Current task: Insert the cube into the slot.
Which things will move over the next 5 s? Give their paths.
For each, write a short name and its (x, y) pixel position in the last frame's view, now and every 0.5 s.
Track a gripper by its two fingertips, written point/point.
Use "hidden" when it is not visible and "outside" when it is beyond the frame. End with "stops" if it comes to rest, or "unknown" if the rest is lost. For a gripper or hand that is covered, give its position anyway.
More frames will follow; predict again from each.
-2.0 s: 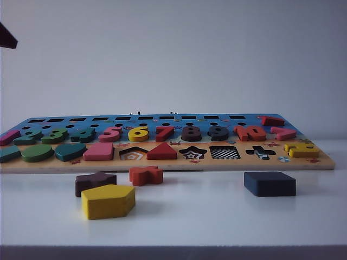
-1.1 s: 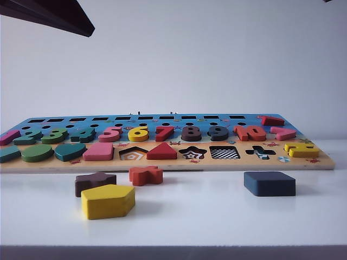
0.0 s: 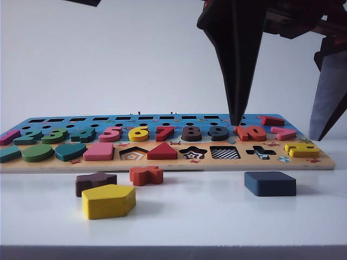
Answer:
dark blue square block: (269, 184) (269, 184) (269, 184) (269, 184) (270, 184) (270, 184) (242, 135) (240, 86) (257, 48) (263, 57) (242, 95)
robot's left gripper: (106, 1)/(106, 1) (97, 11)/(97, 11) (93, 6)/(93, 6) (92, 7)/(92, 7) (92, 7)/(92, 7) (92, 7)/(92, 7) (92, 7)/(92, 7) (93, 7)/(93, 7) (93, 7)/(93, 7) (93, 6)/(93, 6) outside
robot's right gripper: (236, 123)/(316, 139) (218, 168)/(291, 175) (224, 174)/(288, 178) (238, 189)/(295, 189) (243, 188)/(291, 187) (247, 187)/(284, 187) (220, 137)/(251, 142) (225, 78)/(251, 85) (238, 35)/(259, 46) (252, 46)/(273, 61) (230, 94)/(254, 108)

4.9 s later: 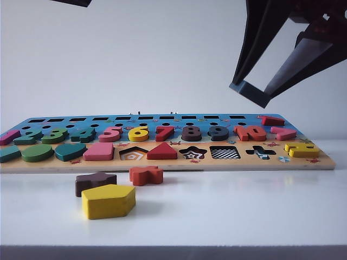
dark blue square block: (250, 94) (216, 101) (247, 126) (244, 126) (233, 129) (226, 136) (223, 139) (224, 140) (230, 143) (228, 144) (225, 145)
robot's left gripper: (95, 2)/(95, 2) (96, 1)/(96, 1) outside outside outside outside outside (99, 1)/(99, 1) (100, 8)/(100, 8) (97, 1)/(97, 1) (92, 15)/(92, 15)
robot's right gripper: (236, 84)/(260, 98) (204, 103)/(224, 113) (242, 134)/(247, 129) (243, 132)/(243, 123) (229, 140)/(227, 130) (220, 150)/(218, 139) (223, 148)/(220, 137) (224, 150)/(220, 138) (231, 151)/(227, 140) (230, 152)/(226, 140) (226, 153)/(222, 141)

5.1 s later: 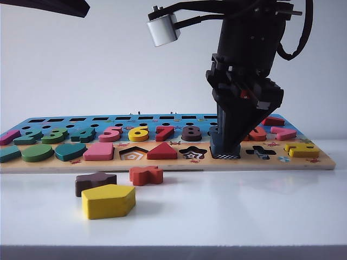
dark blue square block: (225, 145) (225, 148) (226, 146) (227, 147) (227, 148) (228, 149) (228, 150) (228, 150) (227, 143) (227, 153) (229, 162)
robot's right gripper: (226, 153)/(222, 141) (227, 155)/(224, 143) (227, 153)/(224, 141) (229, 155)/(226, 143) (229, 156)/(225, 145) (228, 157)/(224, 145) (228, 160)/(225, 148) (228, 160)/(225, 148) (227, 150)/(225, 140) (224, 151)/(223, 139) (232, 152)/(230, 135)

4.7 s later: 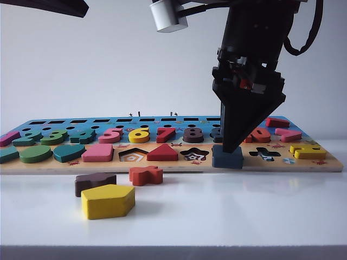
dark blue square block: (227, 157) (230, 166) (233, 174) stops
robot's left gripper: (90, 14)/(90, 14) (89, 25)/(89, 25) (89, 23)/(89, 23) (88, 21)/(88, 21) outside (12, 3)/(12, 3) outside outside outside outside outside
robot's right gripper: (226, 154)/(224, 138) (232, 148)/(232, 131) (236, 87)/(236, 87) (220, 65)/(220, 65) (289, 90)/(289, 90) (327, 80)/(327, 80) outside outside outside outside outside

